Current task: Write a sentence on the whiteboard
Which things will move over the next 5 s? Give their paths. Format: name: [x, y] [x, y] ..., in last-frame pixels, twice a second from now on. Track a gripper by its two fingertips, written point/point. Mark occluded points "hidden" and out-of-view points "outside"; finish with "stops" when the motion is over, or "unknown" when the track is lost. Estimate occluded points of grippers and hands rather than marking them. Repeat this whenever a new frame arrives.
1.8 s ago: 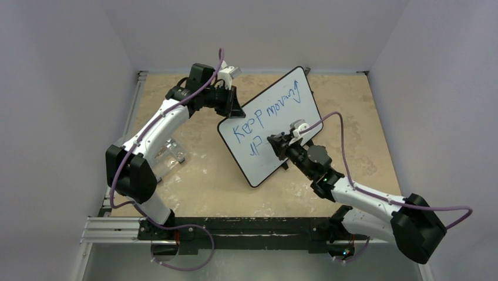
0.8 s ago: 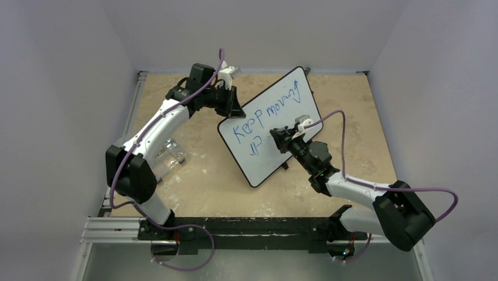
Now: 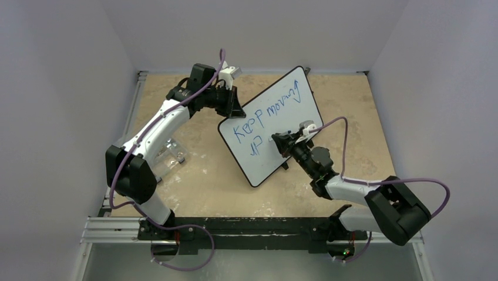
marker pen: [281, 136] [284, 134] [283, 128] [287, 130] [287, 129] [287, 120] [296, 118] [302, 124] [302, 127] [301, 124] [300, 119]
robot's right gripper: [273, 134]/[275, 133] [276, 134]/[278, 133] [275, 127]/[277, 127] [279, 130]/[281, 129] [281, 129]/[283, 129] [281, 118]/[283, 118] [284, 120]/[286, 119] [296, 123]/[298, 123] [296, 123]/[297, 124] [296, 119]/[297, 120] [294, 114]/[295, 114]

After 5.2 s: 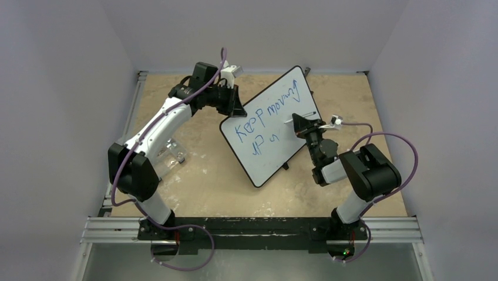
marker pen: [300, 118] [298, 121] [297, 127] [298, 118] [314, 116] [317, 122] [317, 123] [317, 123] [316, 121] [310, 111] [303, 110]
robot's left gripper: [244, 114]/[245, 114] [244, 114]/[244, 114] [244, 114]/[245, 114] [244, 114]/[245, 114] [243, 116]/[243, 116] [236, 123]/[239, 123] [229, 124]/[234, 126] [225, 120]/[233, 123] [242, 111]/[251, 119] [279, 114]/[282, 123] [293, 118]/[294, 126]
robot's right gripper: [294, 113]/[295, 114] [292, 116]/[293, 117] [291, 124]/[292, 124] [292, 114]/[294, 114] [308, 109]/[310, 110] [311, 117]/[312, 117] [311, 118]/[312, 118] [310, 119]/[312, 119] [309, 116]/[310, 116] [301, 107]/[302, 106] [292, 110]/[293, 109]

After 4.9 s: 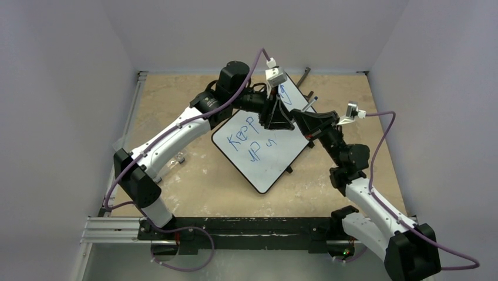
marker pen: [303, 110] [303, 110] [302, 112] [299, 115] [295, 119] [294, 120] [293, 121] [296, 126] [298, 127] stops
robot's left gripper: [292, 118]/[294, 126] [293, 118]/[294, 124] [294, 127]/[295, 128] [284, 130]/[284, 131] [277, 131]/[277, 132] [276, 130]/[276, 131] [275, 124]/[275, 135] [238, 109]/[247, 122] [229, 110]/[240, 113] [236, 113]/[243, 114] [244, 114]/[245, 114]
robot's right gripper: [292, 110]/[293, 109] [292, 110]/[293, 109] [291, 111]/[291, 110] [288, 107]/[291, 104] [276, 121]/[279, 118] [275, 123]/[276, 121] [274, 125]/[275, 124] [286, 122]/[287, 122] [287, 126]/[289, 125] stops

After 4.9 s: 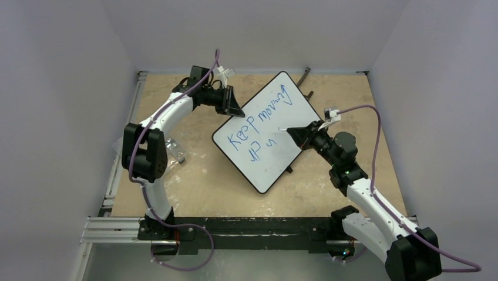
robot's right gripper: [289, 128]/[290, 128] [291, 132]/[293, 132] [294, 131]/[295, 130] [290, 124]/[292, 124] [286, 124]/[287, 124] [283, 131]/[285, 131] [287, 129]/[289, 128] [286, 123]/[288, 123] [292, 129]/[293, 129] [295, 119]/[297, 119] [295, 119]/[297, 119]

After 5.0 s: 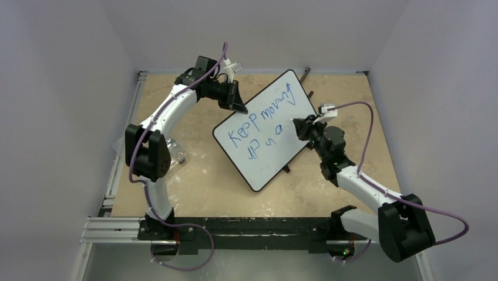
robot's right gripper: [295, 119]/[297, 118] [295, 119]/[297, 118] [292, 115]/[294, 114] [290, 115]/[292, 114] [293, 126]/[294, 126] [292, 121]/[293, 121] [291, 113]/[293, 113] [294, 111]/[296, 110] [301, 109]/[303, 109] [299, 113]/[301, 113] [298, 113]/[300, 113]

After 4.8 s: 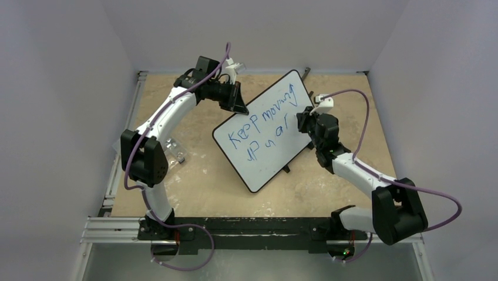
robot's right gripper: [299, 113]/[300, 113] [294, 112]/[296, 112] [293, 116]/[295, 115] [293, 116]/[295, 116] [295, 113]/[297, 113] [293, 105]/[295, 105] [293, 109]/[295, 109] [295, 113]/[297, 113] [298, 115]/[300, 115] [302, 114]/[303, 114] [305, 117]/[307, 118]

